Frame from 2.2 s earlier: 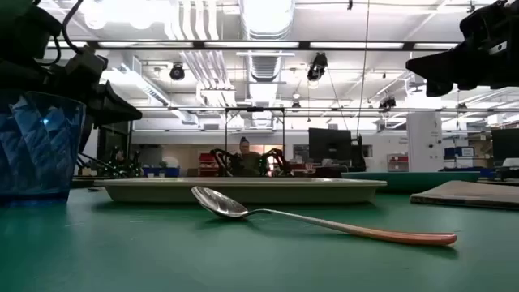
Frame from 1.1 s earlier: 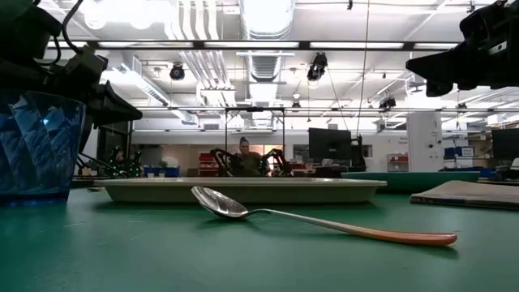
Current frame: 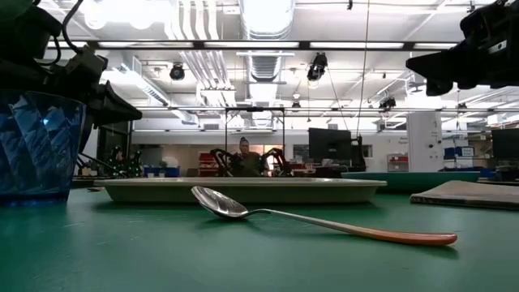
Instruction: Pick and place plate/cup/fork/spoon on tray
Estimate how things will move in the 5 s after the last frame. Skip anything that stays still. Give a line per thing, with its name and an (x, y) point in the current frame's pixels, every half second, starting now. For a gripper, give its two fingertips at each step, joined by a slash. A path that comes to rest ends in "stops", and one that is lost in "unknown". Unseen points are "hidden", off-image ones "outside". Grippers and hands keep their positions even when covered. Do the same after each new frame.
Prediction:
robot's left gripper: (139, 121)/(139, 121) (140, 121)/(140, 121) (142, 120)/(142, 120) (141, 89)/(141, 89) outside outside outside outside (166, 45)/(166, 45) (70, 52)/(70, 52) (41, 61)/(41, 61)
robot's right gripper: (406, 69)/(406, 69) (406, 65)/(406, 65) (421, 7)/(421, 7) outside outside outside outside (417, 2)/(417, 2) (415, 6)/(415, 6) (413, 11)/(413, 11) (412, 14)/(412, 14)

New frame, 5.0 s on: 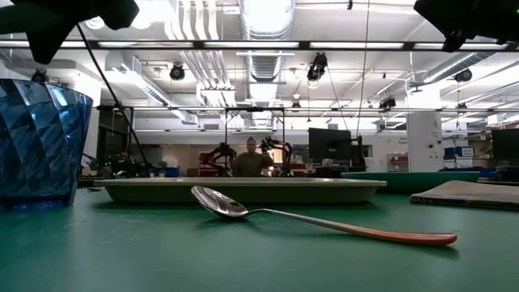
blue faceted cup: (34, 143) (34, 143) (34, 143) (34, 143) (34, 143) (34, 143) (34, 143) (35, 143) (38, 142) (58, 121) (102, 77)
robot's left gripper: (41, 61)/(41, 61) (45, 65)/(47, 65) (47, 68)/(54, 67) (66, 87)/(72, 85) (62, 98)/(65, 96) (66, 104)/(62, 100) (76, 105)/(69, 100) (65, 119)/(58, 116) (61, 116)/(60, 116) (69, 98)/(69, 98) (99, 62)/(99, 62)

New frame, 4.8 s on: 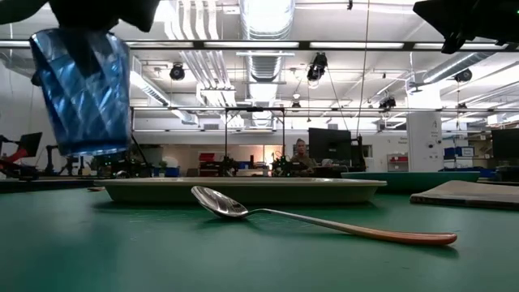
blue faceted cup: (85, 90) (127, 57) (173, 90) (212, 107) (220, 136) (207, 140) (203, 146) (204, 149) (205, 150) (210, 151) (208, 155)
robot's left gripper: (89, 75)/(89, 75) (120, 50)/(120, 50) (159, 78)/(159, 78) (194, 89)/(194, 89) (204, 118)/(204, 118) (188, 124)/(189, 124) (188, 129)/(188, 129) (189, 133)/(189, 133) (190, 133)/(190, 133) (194, 134)/(194, 134) (192, 138)/(192, 138)

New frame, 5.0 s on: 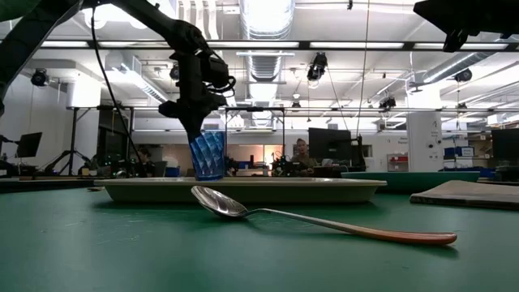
robot's left gripper: (192, 139)/(192, 139) (188, 142)/(188, 142) (188, 142)/(189, 142) (188, 142)/(189, 142) (188, 142)/(189, 142) (188, 142)/(189, 142) (187, 143)/(191, 142) (186, 132)/(192, 131) (184, 108)/(190, 106) (193, 91)/(199, 88) (177, 113)/(182, 110)

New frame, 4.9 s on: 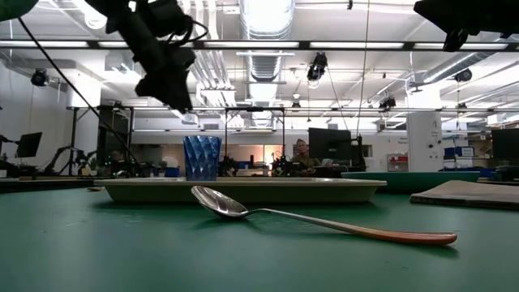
robot's left gripper: (183, 111)/(188, 108) (172, 115)/(176, 113) (178, 133)/(179, 133) (185, 134)/(185, 134) (189, 131)/(189, 131) (189, 131)/(189, 130) (163, 123)/(164, 122) (159, 106)/(160, 106) (148, 125)/(149, 125) (130, 137)/(130, 137) (119, 156)/(120, 157)

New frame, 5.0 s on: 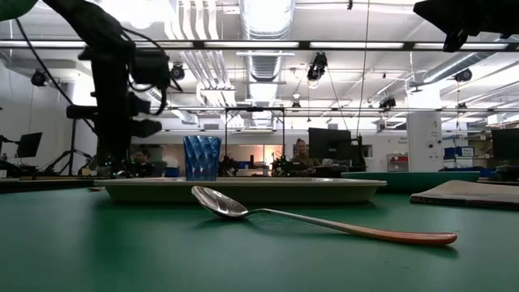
fork with brown handle: (112, 188) (112, 188) (112, 188) (112, 188) (112, 188) (112, 188) (112, 188) (112, 188) (112, 188) (110, 187) (131, 141)
robot's left gripper: (119, 156)/(120, 157) (113, 168)/(113, 168) (116, 170)/(116, 170) (116, 174)/(117, 174) (114, 175)/(118, 176) (109, 171)/(118, 173) (107, 173)/(116, 175) (101, 183)/(110, 184) (105, 183)/(110, 184) (110, 179)/(110, 179) (132, 138)/(133, 138)

